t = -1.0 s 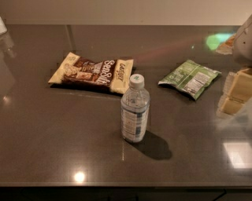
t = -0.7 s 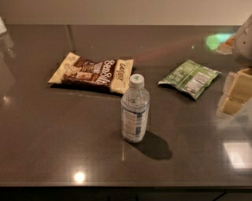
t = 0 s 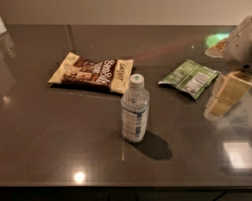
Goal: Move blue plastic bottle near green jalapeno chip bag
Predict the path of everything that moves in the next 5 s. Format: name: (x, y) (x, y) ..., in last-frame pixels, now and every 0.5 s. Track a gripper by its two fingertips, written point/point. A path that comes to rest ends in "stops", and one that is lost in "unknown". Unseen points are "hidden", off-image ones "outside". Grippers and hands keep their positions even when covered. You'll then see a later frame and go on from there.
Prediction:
clear plastic bottle with blue label: (135, 111) (135, 111) (135, 111) (135, 111) (135, 109) (135, 106) (142, 97) (155, 82) (166, 69) (169, 69) (171, 72)
robot gripper with yellow fingers: (207, 118)/(206, 54) (183, 123)/(183, 62) (161, 128)/(160, 69) (146, 132)/(145, 73) (138, 126)/(139, 77) (132, 114)/(137, 82) (137, 102)/(143, 75) (149, 86)/(156, 62) (160, 74)/(167, 52) (164, 72)/(171, 53) (166, 74)/(173, 56)

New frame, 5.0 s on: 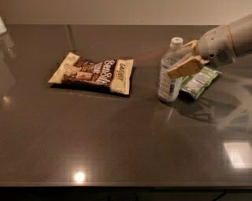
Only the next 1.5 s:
robot gripper with yellow fingers: (166, 74)/(173, 56) (168, 75)/(175, 58) (170, 75)/(176, 58) (170, 77)/(176, 58)

